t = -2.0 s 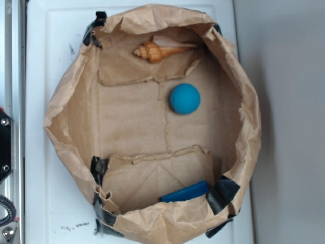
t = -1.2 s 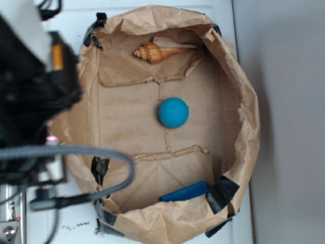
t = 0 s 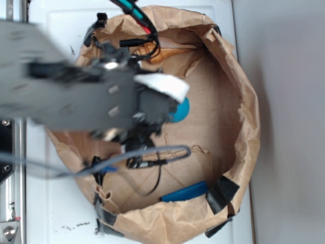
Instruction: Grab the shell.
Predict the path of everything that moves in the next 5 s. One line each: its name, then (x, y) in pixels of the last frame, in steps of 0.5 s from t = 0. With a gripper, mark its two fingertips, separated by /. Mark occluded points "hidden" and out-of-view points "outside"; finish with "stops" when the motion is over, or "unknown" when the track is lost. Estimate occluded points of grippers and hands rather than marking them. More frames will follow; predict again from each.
orange spiral seashell: (161, 50) (161, 50) (161, 50) hidden hidden hidden hidden (151, 63) (151, 63) (151, 63) hidden
blue dimpled ball: (175, 107) (174, 106) (174, 106) (175, 105) (176, 107) (176, 103) (178, 108) (182, 117) (181, 106) stops
brown paper bag: (155, 124) (157, 122) (162, 119) (160, 119) (158, 121) stops
black robot gripper: (140, 74)/(143, 135) (137, 46)/(139, 101) (144, 33)/(146, 84) (156, 35)/(158, 82) (162, 42)/(162, 87) (162, 47)/(158, 85) (147, 57)/(146, 75) (124, 53)/(125, 79) (130, 42)/(132, 89) (144, 45)/(144, 98) (162, 43)/(161, 94)

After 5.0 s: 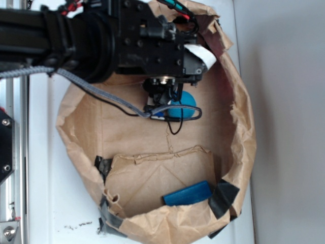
orange spiral seashell: hidden hidden hidden hidden (136, 68) (134, 75) hidden hidden (160, 53) stops
black robot gripper: (162, 43)/(161, 94) (162, 49)/(159, 95) (155, 55)/(151, 90) (147, 62)/(146, 80) (124, 55)/(126, 75) (117, 37)/(119, 74) (120, 50)/(127, 99) (128, 66)/(141, 124) (145, 58)/(157, 116) (132, 54)/(145, 113) (129, 41)/(144, 94)

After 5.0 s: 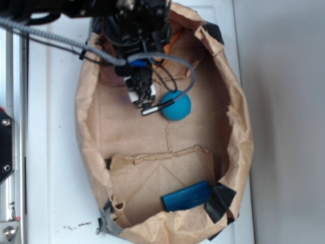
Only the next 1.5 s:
black robot gripper: (129, 41)/(144, 94) (143, 35)/(161, 85) (145, 39)/(163, 87) (147, 42)/(165, 88)

